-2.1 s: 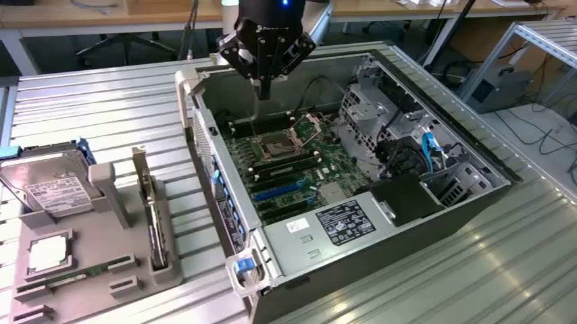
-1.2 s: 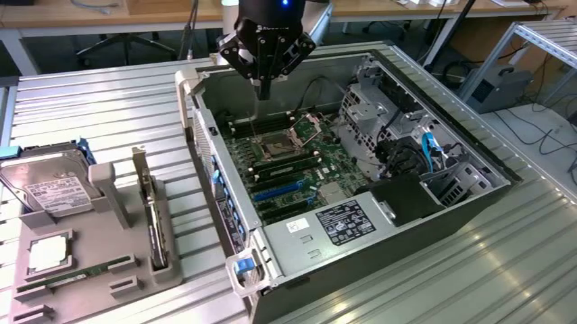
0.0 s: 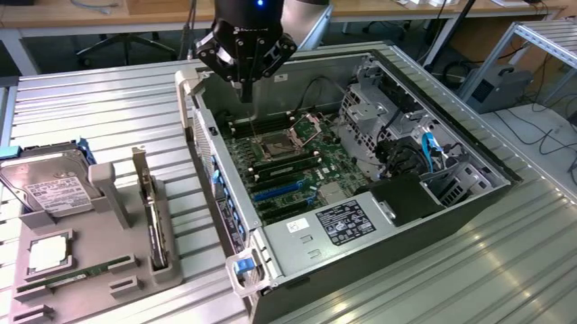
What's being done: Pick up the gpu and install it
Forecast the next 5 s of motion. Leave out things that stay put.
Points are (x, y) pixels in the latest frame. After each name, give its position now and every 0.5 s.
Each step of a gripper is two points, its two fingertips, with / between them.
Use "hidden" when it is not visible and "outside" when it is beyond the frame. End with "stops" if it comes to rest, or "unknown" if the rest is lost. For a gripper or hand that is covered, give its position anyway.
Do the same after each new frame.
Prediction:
gripper: (244, 97)/(244, 97) (230, 99)/(230, 99) (207, 103)/(207, 103) (190, 107)/(189, 107) (182, 109)/(181, 109) (165, 113)/(165, 113) (154, 116)/(154, 116) (137, 120)/(137, 120) (136, 121)/(135, 121) (136, 124)/(135, 124) (137, 131)/(136, 131)

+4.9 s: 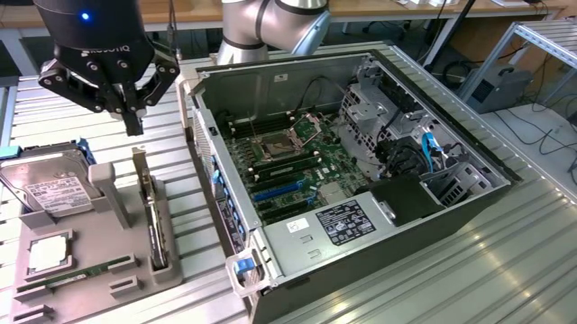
gripper: (137, 129)/(136, 129) (137, 136)/(137, 136) (137, 139)/(136, 139) (136, 145)/(135, 145) (135, 152)/(134, 152) (134, 156)/(133, 156) (133, 158)/(133, 158) (133, 161)/(133, 162) (131, 163)/(130, 163) stops

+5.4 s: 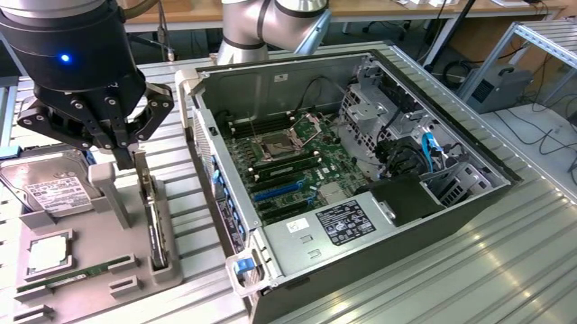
gripper: (129, 163)/(129, 163) (138, 162)/(119, 165) (141, 160)/(117, 164) (143, 164)/(119, 168) (145, 169)/(121, 174) (147, 175)/(124, 179) (148, 179)/(126, 184) (150, 186)/(128, 190) (151, 193)/(130, 197) (153, 196)/(132, 201) (153, 198)/(133, 202)

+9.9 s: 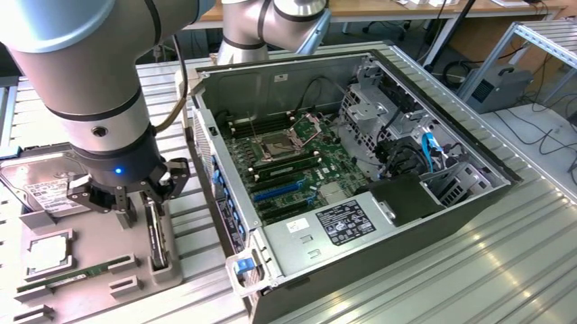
gripper: (161, 209)/(136, 215) (163, 211)/(138, 217) (163, 213)/(139, 218) (164, 214)/(139, 220) (164, 214)/(139, 220) (164, 216)/(140, 222) (164, 217)/(141, 222) (165, 217)/(141, 222) (165, 217)/(141, 222) (163, 217)/(143, 222) (160, 218)/(146, 221)

